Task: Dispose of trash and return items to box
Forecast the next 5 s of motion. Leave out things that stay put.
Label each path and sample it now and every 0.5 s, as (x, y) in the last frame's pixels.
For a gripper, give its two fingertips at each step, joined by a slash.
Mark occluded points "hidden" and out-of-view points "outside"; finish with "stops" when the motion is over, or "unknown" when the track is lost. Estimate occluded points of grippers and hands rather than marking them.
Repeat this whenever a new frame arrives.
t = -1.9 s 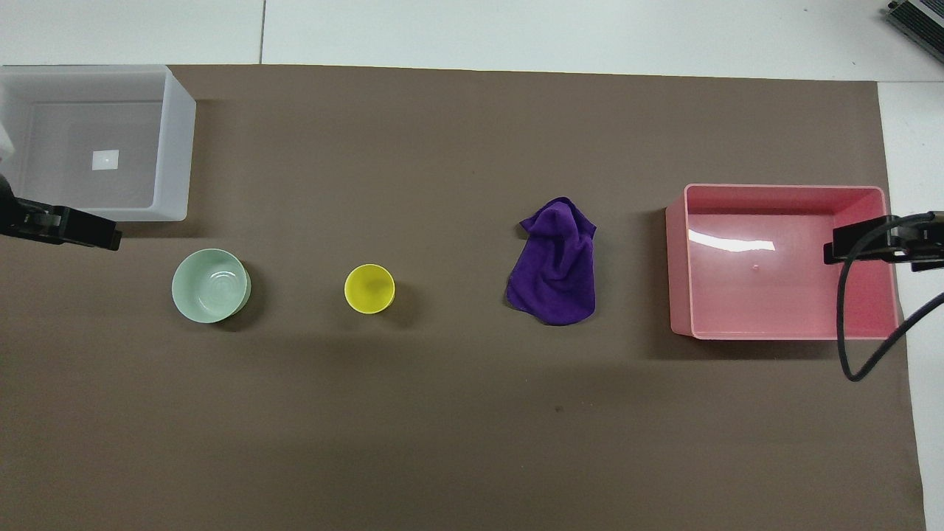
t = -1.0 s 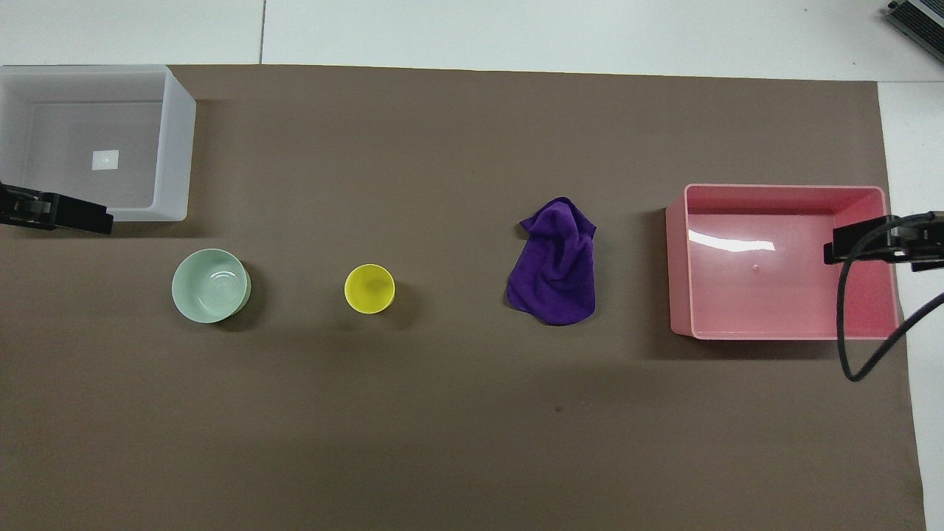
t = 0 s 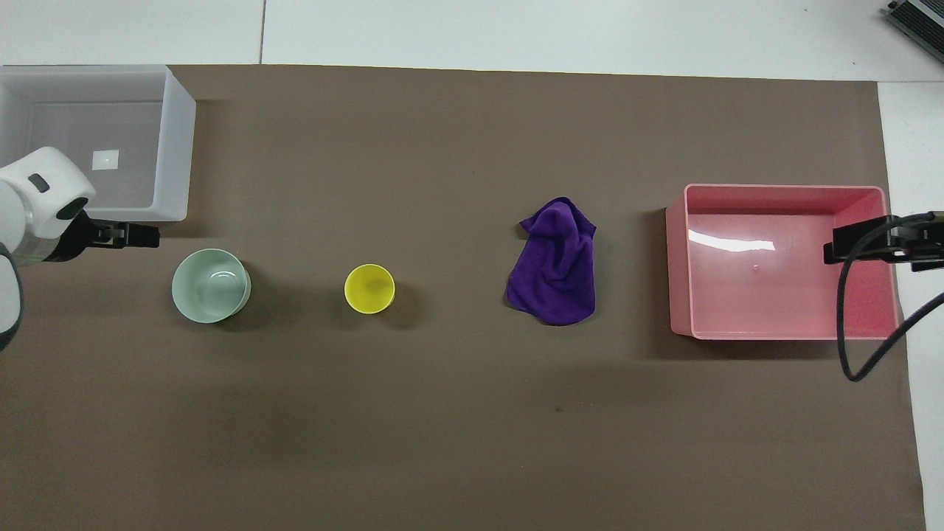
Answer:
pale green bowl: (211, 286) (211, 286) (212, 286) (208, 277) (180, 230) (137, 168) (92, 129) (84, 123) (86, 127) (91, 132) (90, 134)
purple cloth: (555, 264) (555, 264) (555, 264) (555, 264) (555, 264) (555, 264) (555, 264) (555, 264) (554, 264) (571, 257) (631, 236)
robot's left gripper: (153, 237)/(91, 234) (184, 265)/(127, 263) (197, 282)/(156, 284) (183, 283)/(181, 283) (144, 229)/(142, 229) (97, 170)/(96, 171) (43, 127)/(41, 127) (51, 130)/(49, 130) (51, 134)/(49, 134) (72, 130)/(36, 136) (59, 105)/outside
robot's right gripper: (914, 261)/(831, 254) (914, 261)/(831, 254) (914, 261)/(831, 254) (915, 261)/(832, 254) (862, 243)/(785, 238) (711, 207)/(646, 203) (623, 202)/(568, 202) (585, 220)/(534, 224) (573, 233)/(554, 235) (580, 228)/(575, 229) (641, 207)/(635, 207)

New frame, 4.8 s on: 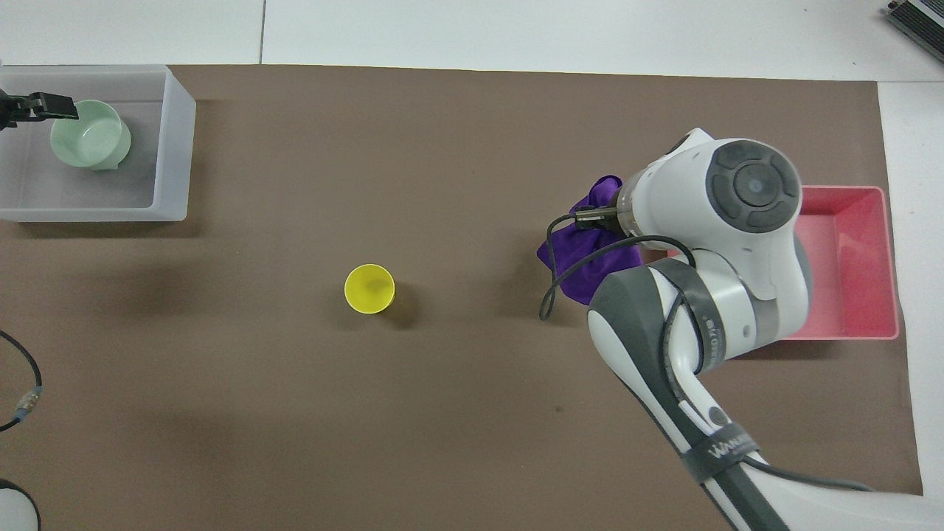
yellow cup: (370, 289) (370, 289) (370, 289) (370, 289) (370, 289) (368, 285) (319, 229) (187, 152) (92, 107) (68, 105) (59, 121)
purple cloth: (592, 248) (682, 222) (762, 234) (766, 253) (746, 275) stops
robot's left gripper: (68, 110)/(11, 118) (106, 142)/(39, 141) (232, 242)/(170, 236) (330, 271)/(273, 267) (363, 289)/(310, 285) (359, 285)/(348, 285) (314, 235)/(312, 235) (176, 156)/(173, 157) (64, 109)/(61, 109) (56, 110)/(54, 110) (39, 127)/(37, 127)
robot's right gripper: (607, 220)/(602, 220) (703, 190)/(697, 190) (814, 197)/(808, 197) (791, 225)/(786, 225) (767, 247)/(763, 247) (780, 243)/(747, 241) (811, 238)/(749, 232) (856, 248)/(783, 241) (909, 267)/(828, 258) (925, 268)/(843, 257) (930, 252)/(846, 241)

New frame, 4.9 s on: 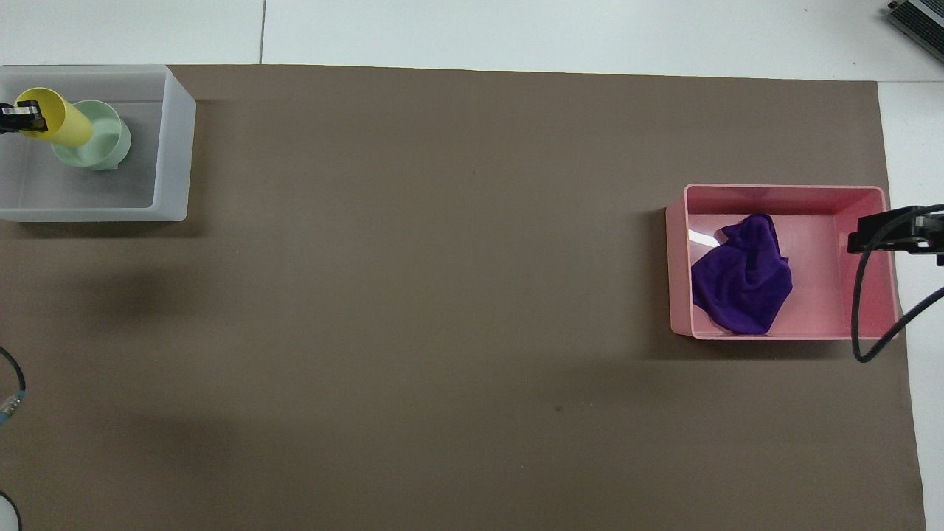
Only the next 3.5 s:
yellow cup: (55, 118) (70, 128) (83, 136) stops
robot's left gripper: (37, 123)/(35, 124) (60, 134)/(58, 134) (70, 136)/(53, 139) (80, 126)/(22, 127) (116, 120)/(50, 109) (171, 173)/(101, 161) (145, 194)/(65, 181) (136, 217)/(56, 204)
robot's right gripper: (939, 255)/(855, 243) (918, 251)/(834, 242) (905, 255)/(823, 247) stops

